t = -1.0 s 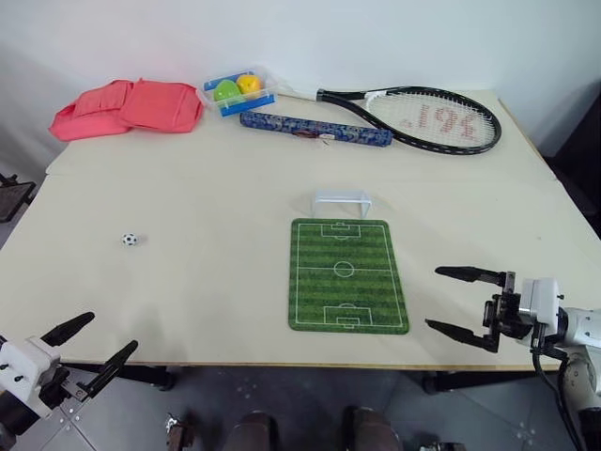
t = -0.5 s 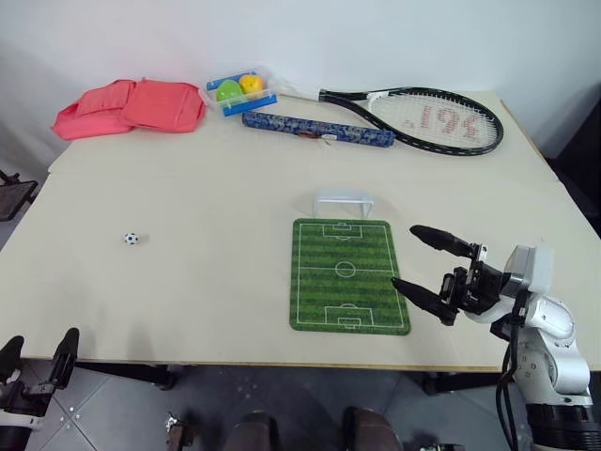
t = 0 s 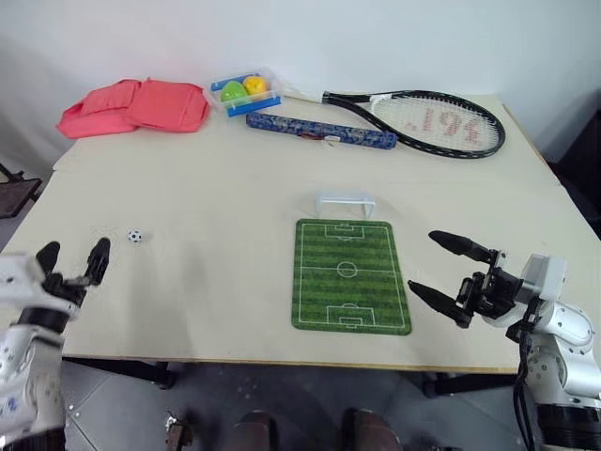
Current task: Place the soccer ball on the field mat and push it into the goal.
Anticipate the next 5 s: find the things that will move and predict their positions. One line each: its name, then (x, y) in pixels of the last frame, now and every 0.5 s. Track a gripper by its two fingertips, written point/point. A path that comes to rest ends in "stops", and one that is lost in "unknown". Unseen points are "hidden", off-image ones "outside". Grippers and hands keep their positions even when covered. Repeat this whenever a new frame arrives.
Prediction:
small black and white soccer ball: (134, 237) (133, 237) (136, 236) (241, 273) (346, 311) (353, 311) (358, 319) (357, 319) (356, 318) (356, 317) (351, 267)
left gripper: (56, 241)/(107, 238) (98, 232)/(132, 230) (135, 231)/(151, 231) (244, 267)/(253, 276) (353, 303)/(355, 320) (361, 304)/(363, 320) (364, 303)/(367, 334) (360, 319)/(363, 343) (355, 339)/(357, 355) (356, 351)/(358, 362) (344, 294)/(346, 303)
right gripper: (428, 234)/(408, 282) (434, 248)/(413, 295) (439, 258)/(417, 304) (470, 280)/(452, 328) (502, 301)/(486, 352) (491, 303)/(474, 355) (486, 300)/(469, 351) (482, 299)/(466, 350) (479, 298)/(465, 349) (479, 300)/(465, 350) (493, 288)/(467, 329)

